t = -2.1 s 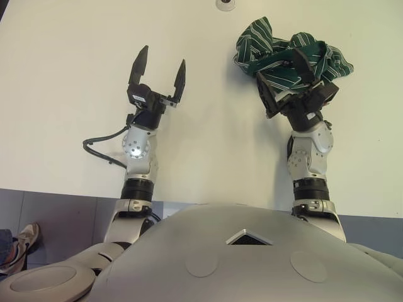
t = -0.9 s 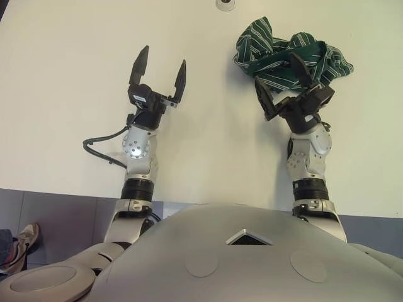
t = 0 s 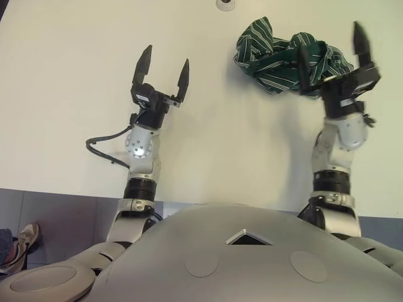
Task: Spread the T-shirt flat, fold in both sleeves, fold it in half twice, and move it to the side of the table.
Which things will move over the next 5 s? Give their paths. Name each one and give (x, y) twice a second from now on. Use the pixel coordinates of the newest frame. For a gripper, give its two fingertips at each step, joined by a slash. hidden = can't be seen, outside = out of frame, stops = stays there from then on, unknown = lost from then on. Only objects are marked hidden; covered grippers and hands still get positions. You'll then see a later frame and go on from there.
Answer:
green striped T-shirt: (290, 60) (290, 60) (229, 104) (230, 107) (231, 110) (232, 114) (232, 118) (235, 116) (252, 94) (252, 93) (253, 91)
left gripper: (151, 45)/(188, 59) (155, 42)/(191, 55) (156, 40)/(192, 53) (176, 62)/(198, 85) (195, 85)/(205, 116) (211, 94)/(213, 127) (225, 93)/(224, 125) (233, 103)/(228, 135) (219, 155)/(209, 191) (186, 0)/(211, 35) (209, 51)/(210, 83)
right gripper: (356, 21)/(301, 43) (390, 0)/(338, 21) (253, 80)/(242, 120) (258, 75)/(248, 115) (262, 69)/(255, 110) (263, 65)/(256, 105) (262, 61)/(254, 101) (268, 51)/(259, 90) (302, 17)/(286, 58) (337, 0)/(275, 16) (265, 62)/(248, 99)

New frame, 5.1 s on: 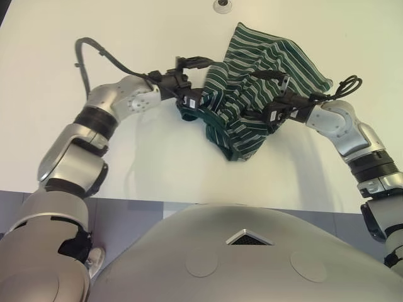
green striped T-shirt: (253, 91) (254, 79) (251, 93) (251, 93) (257, 103) (257, 106) (245, 104) (236, 103) (235, 103) (235, 103) (230, 113)
left gripper: (213, 62)/(210, 93) (178, 94)/(174, 120) (193, 142)/(195, 171) (194, 111)/(208, 148) (194, 96)/(201, 130) (223, 72)/(222, 103) (207, 65)/(210, 94) (191, 76)/(198, 106) (194, 109)/(199, 139) (181, 103)/(186, 130) (167, 105)/(177, 136)
right gripper: (251, 74)/(242, 115) (306, 36)/(289, 77) (353, 19)/(318, 64) (311, 69)/(291, 112) (290, 118)/(284, 160) (292, 104)/(283, 147) (295, 87)/(285, 127) (302, 88)/(291, 126) (315, 107)/(303, 146) (315, 118)/(306, 157) (327, 86)/(305, 134)

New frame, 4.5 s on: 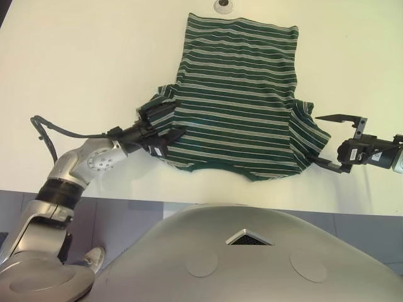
green striped T-shirt: (235, 103) (230, 113) (226, 123) (230, 119) (242, 106) (243, 106) stops
left gripper: (181, 103)/(186, 130) (167, 105)/(177, 136) (152, 108)/(167, 142) (159, 104)/(176, 138) (157, 100)/(176, 133) (133, 98)/(145, 126) (132, 102)/(137, 125) (156, 110)/(155, 128) (154, 112)/(152, 117) (157, 112)/(155, 117) (175, 117)/(173, 121)
right gripper: (315, 118)/(306, 157) (327, 86)/(305, 134) (339, 53)/(304, 111) (264, 14)/(243, 56) (282, 16)/(260, 55) (301, 6)/(264, 41) (315, 0)/(267, 31) (318, 0)/(268, 29) (308, 0)/(263, 37) (303, 0)/(261, 40) (304, 0)/(262, 40)

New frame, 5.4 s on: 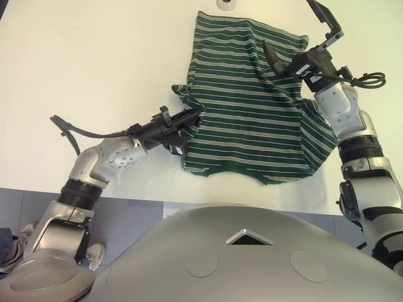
left gripper: (203, 109)/(201, 115) (218, 114)/(215, 120) (219, 102)/(221, 123) (212, 94)/(219, 125) (210, 91)/(217, 124) (210, 91)/(218, 123) (210, 90)/(217, 123) (208, 89)/(217, 121) (207, 88)/(217, 121) (195, 103)/(201, 138) (177, 131)/(177, 165)
right gripper: (305, 0)/(263, 40) (306, 0)/(263, 39) (361, 0)/(316, 42) (376, 92)/(355, 129) (344, 116)/(333, 146) (337, 125)/(333, 139) (327, 129)/(328, 132) (311, 120)/(312, 124) (275, 121)/(273, 128) (284, 123)/(278, 146) (307, 139)/(302, 171)

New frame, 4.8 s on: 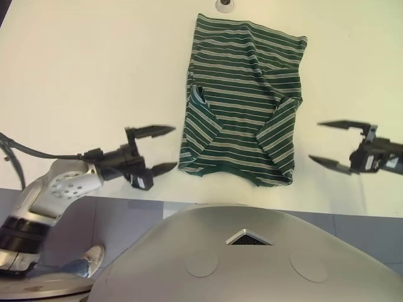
green striped T-shirt: (242, 101) (242, 101) (242, 101) (242, 101) (241, 105) (237, 115) (234, 124) (235, 110) (238, 90) (239, 84) (239, 84)
left gripper: (176, 128)/(178, 164) (178, 135)/(176, 167) (186, 143)/(183, 166) (192, 150)/(189, 161) (190, 152)/(188, 156) (180, 152)/(179, 157) (171, 152)/(169, 157) (178, 111)/(177, 116) (189, 59)/(190, 63) (165, 37)/(178, 49) (116, 7)/(156, 12)
right gripper: (317, 123)/(309, 156) (292, 164)/(292, 194) (287, 165)/(287, 182) (284, 167)/(284, 174) (287, 169)/(287, 174) (296, 171)/(296, 176) (304, 173)/(304, 178) (299, 131)/(298, 136) (291, 78)/(289, 82) (322, 33)/(304, 47) (298, 55)/(278, 88)

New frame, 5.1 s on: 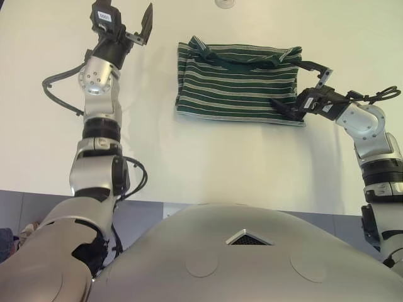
green striped T-shirt: (239, 84) (250, 123) (244, 124) (234, 100) (230, 91) (229, 92) stops
left gripper: (106, 0)/(152, 3) (73, 0)/(127, 0) (87, 2)/(139, 7) (114, 5)/(161, 26) (184, 63)/(206, 92) (224, 104)/(228, 133) (223, 104)/(227, 132) (212, 107)/(215, 134) (195, 115)/(195, 142) (183, 122)/(181, 147) (192, 125)/(188, 148)
right gripper: (290, 62)/(270, 99) (266, 86)/(249, 132) (247, 35)/(224, 87) (244, 16)/(219, 59) (258, 25)/(231, 67) (269, 65)/(245, 104) (299, 79)/(273, 111) (306, 87)/(283, 117) (285, 106)/(272, 139) (267, 124)/(264, 155) (263, 137)/(262, 150)

